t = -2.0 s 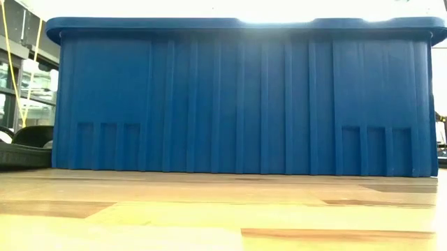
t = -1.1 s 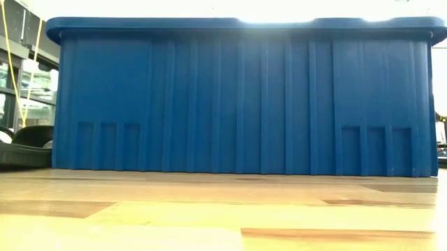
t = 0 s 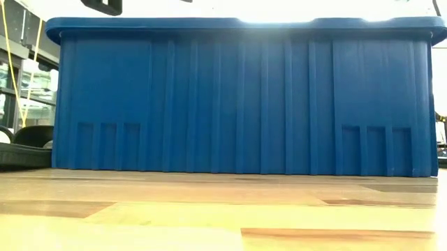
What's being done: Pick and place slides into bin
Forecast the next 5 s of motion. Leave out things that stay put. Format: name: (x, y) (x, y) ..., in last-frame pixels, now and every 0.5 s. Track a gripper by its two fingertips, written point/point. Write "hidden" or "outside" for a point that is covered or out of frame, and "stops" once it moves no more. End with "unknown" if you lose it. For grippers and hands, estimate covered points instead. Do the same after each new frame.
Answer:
right gripper: outside outside outside outside outside outside (208, 46)/(224, 46) (217, 51)/(236, 51) (227, 56)/(248, 56) (220, 84)/(241, 84) (217, 98)/(238, 98)

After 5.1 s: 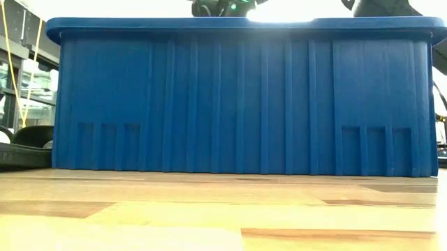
right gripper: (217, 101)/(237, 101) (220, 108)/(241, 108) (223, 112)/(244, 112) (226, 114)/(244, 114) (229, 117)/(244, 117) (241, 87)/(255, 87) outside outside outside outside outside

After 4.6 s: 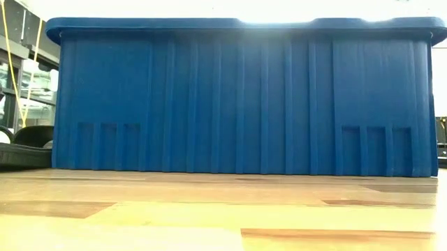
left gripper: outside outside outside outside outside outside outside outside (46, 21)/(70, 18) (46, 39)/(60, 26) (20, 66)/(35, 48)

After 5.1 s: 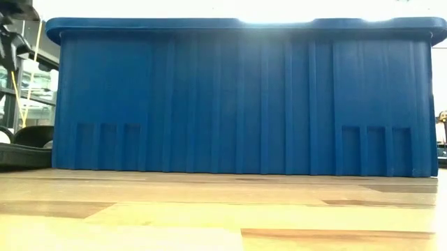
left gripper: (14, 71)/(29, 53) (7, 50)/(24, 47) outside outside outside outside outside outside outside outside (26, 121)/(20, 116)

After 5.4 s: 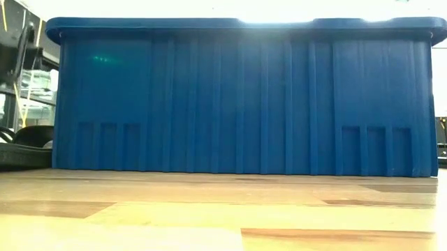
right gripper: outside outside outside outside (327, 7)/(352, 20) (322, 12)/(349, 24) (323, 14)/(348, 26) (322, 15)/(347, 27) (321, 14)/(346, 26) (318, 13)/(344, 25) outside

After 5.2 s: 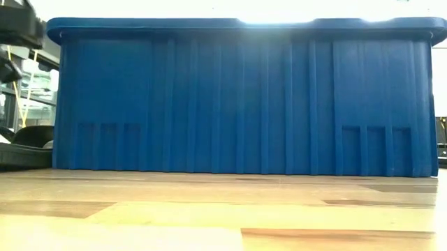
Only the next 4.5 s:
black slide sandal: (25, 149) (23, 147) (21, 145) (17, 147) (13, 149) stops
right gripper: outside outside outside outside outside outside outside outside (356, 43)/(383, 60) (340, 46)/(368, 64)

